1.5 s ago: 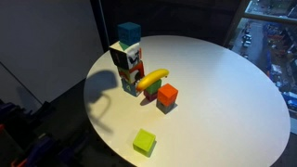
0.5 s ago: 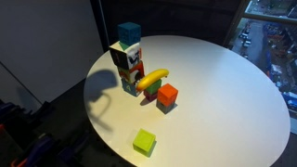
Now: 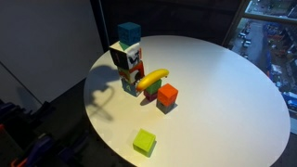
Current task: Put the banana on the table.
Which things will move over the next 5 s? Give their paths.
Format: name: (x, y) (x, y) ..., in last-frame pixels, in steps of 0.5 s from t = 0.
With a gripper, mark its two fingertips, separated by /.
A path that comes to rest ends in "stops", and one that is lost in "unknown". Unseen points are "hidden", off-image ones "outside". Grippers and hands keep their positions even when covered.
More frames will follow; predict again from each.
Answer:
gripper: outside outside outside (111, 6)/outside (127, 20)/(115, 10) (141, 39)/(129, 28) (154, 60)/(140, 46) (162, 76)/(146, 60) (162, 78)/(146, 62) (162, 78)/(146, 62) (164, 82)/(149, 65)

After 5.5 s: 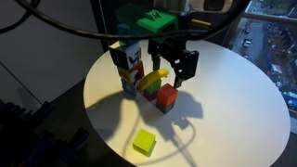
yellow toy banana: (152, 79) (152, 79) (152, 79) (152, 79) (152, 79) (152, 79) (152, 79) (152, 81) (152, 81) (156, 79) (160, 79)
gripper: (176, 87)/(157, 71) (177, 89)/(157, 74) (170, 83)/(152, 70) (166, 79)/(148, 67) (164, 79)/(147, 68) (163, 83)/(146, 72) (162, 86)/(146, 74) (159, 86)/(148, 79) (157, 85)/(150, 80) (162, 84)/(155, 78) (169, 81)/(161, 75)

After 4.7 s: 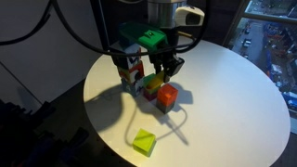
yellow toy banana: (159, 78) (161, 80) (149, 87) (134, 94) (114, 96) (99, 93) (96, 88) (93, 83) (91, 82) (91, 83) (89, 81)
gripper: (166, 82)/(158, 76) (170, 83)/(161, 77) (164, 92)/(154, 85) (145, 99)/(135, 91) (122, 103)/(111, 95) (106, 96)/(94, 91) (105, 85)/(93, 83) (101, 82)/(90, 81) (99, 84)/(87, 83) stops

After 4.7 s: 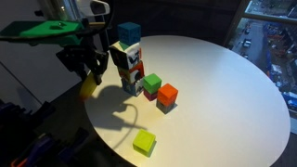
yellow toy banana: (90, 83) (89, 79) (87, 75) (88, 71) (90, 68) (94, 68) (98, 70) (100, 73) stops
gripper: (99, 84)/(87, 83) (97, 82)/(85, 81) (93, 76)/(83, 76) (94, 71)/(84, 71) (95, 68)/(85, 67) (100, 68)/(92, 67) (105, 71)/(97, 70) (106, 74)/(98, 73) stops

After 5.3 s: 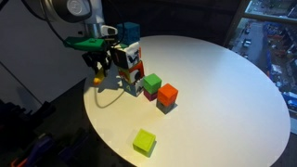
yellow toy banana: (100, 75) (108, 79) (115, 84) (118, 86) stops
gripper: (106, 76)/(99, 75) (108, 76)/(96, 75) (111, 74)/(94, 72) (110, 66)/(92, 64) (104, 59)/(86, 56) (95, 55)/(79, 50) (91, 45)/(76, 40) (89, 30)/(74, 25) (84, 14)/(69, 9) outside outside

